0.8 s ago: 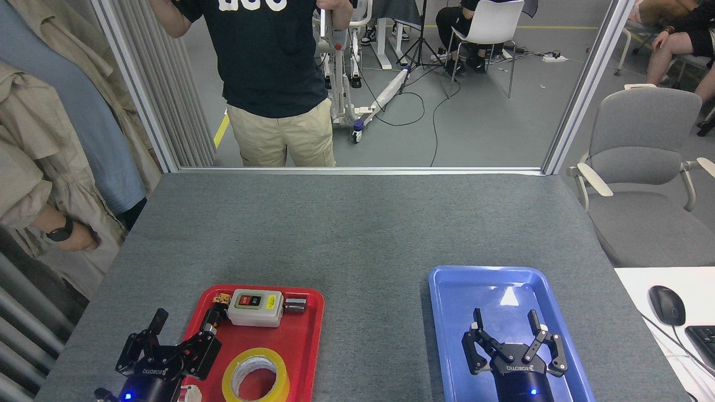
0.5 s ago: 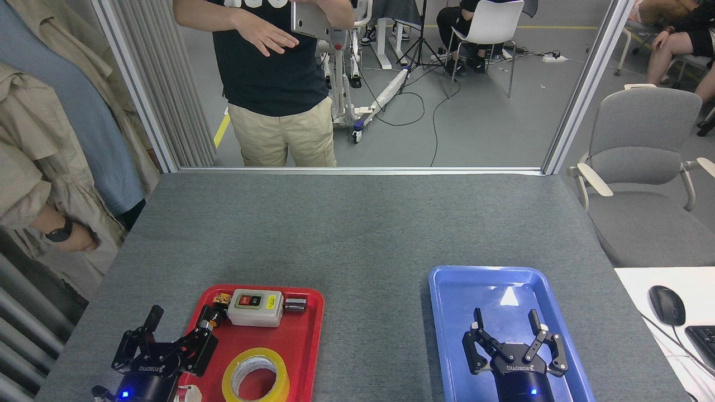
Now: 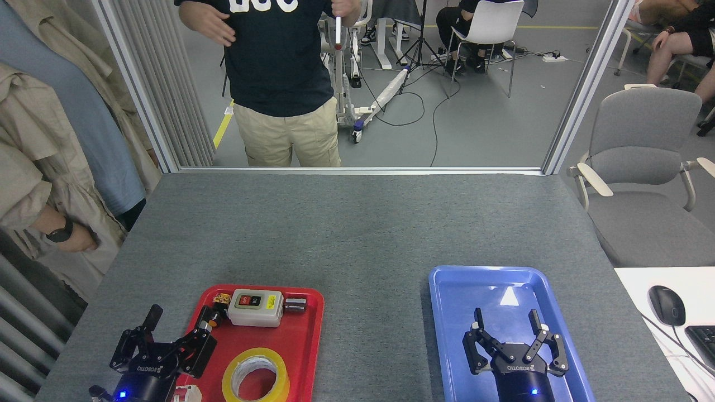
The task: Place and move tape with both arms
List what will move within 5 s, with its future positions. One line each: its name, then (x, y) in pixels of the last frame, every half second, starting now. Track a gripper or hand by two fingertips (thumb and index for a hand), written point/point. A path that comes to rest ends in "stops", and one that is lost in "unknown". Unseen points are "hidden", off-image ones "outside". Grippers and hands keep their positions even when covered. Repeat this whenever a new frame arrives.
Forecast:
yellow tape roll: (256, 379) (256, 379) (256, 379) (256, 379) (265, 379) (295, 355) (338, 326) (353, 332) (359, 340) (367, 347) (386, 332)
hand on the left: (229, 16)/(235, 33) (193, 17)/(192, 37) (195, 15)/(200, 24) (189, 6)/(198, 8) outside outside outside outside (245, 74)/(250, 83) (241, 65)/(247, 73) outside
hand on the right: (341, 2)/(332, 3) (329, 1)/(319, 3) (295, 0)/(283, 3) (288, 0)/(273, 2) (292, 0)/(276, 2) (283, 0)/(268, 2) (283, 0)/(264, 3) (279, 1)/(260, 8) (271, 3)/(253, 12) stops
robot's left gripper: (159, 303)/(205, 304) (161, 305)/(206, 307) (202, 335)/(241, 353) (221, 350)/(253, 376) (244, 364)/(248, 367) (280, 332)/(280, 332) (339, 319)/(339, 319) (347, 326)/(347, 326) (356, 334)/(356, 334) (349, 336)/(356, 338) (302, 303)/(307, 302)
robot's right gripper: (530, 311)/(479, 310) (530, 310)/(479, 309) (529, 310)/(478, 310) (529, 311)/(478, 311) (529, 314)/(479, 314) (524, 313)/(474, 316) (474, 308)/(430, 333) (410, 340)/(377, 389) (378, 345)/(350, 392) (354, 369)/(349, 377) (360, 359)/(360, 359)

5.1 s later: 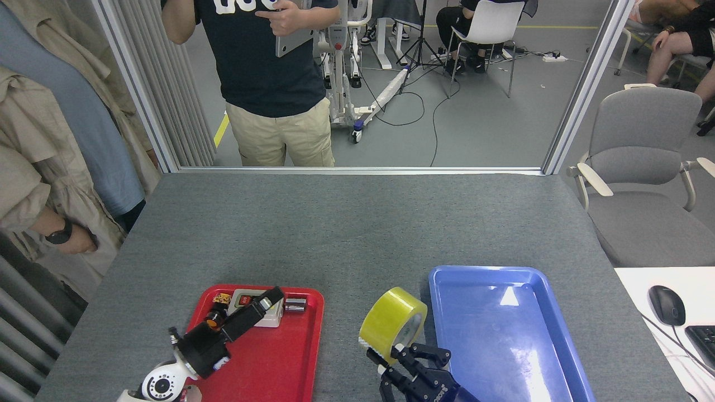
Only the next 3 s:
yellow tape roll: (393, 325) (488, 316) (515, 331) (507, 333) stops
robot's left gripper: (280, 295)/(286, 292) (209, 301)/(251, 307) (202, 309)/(244, 308) (205, 291)/(251, 297) (214, 288)/(259, 298) (221, 291)/(266, 303) (218, 294)/(262, 306)
robot's right gripper: (369, 347)/(369, 347) (463, 318)/(458, 319) (513, 334)/(469, 341) (523, 326)/(476, 329) (545, 294)/(495, 295) stops

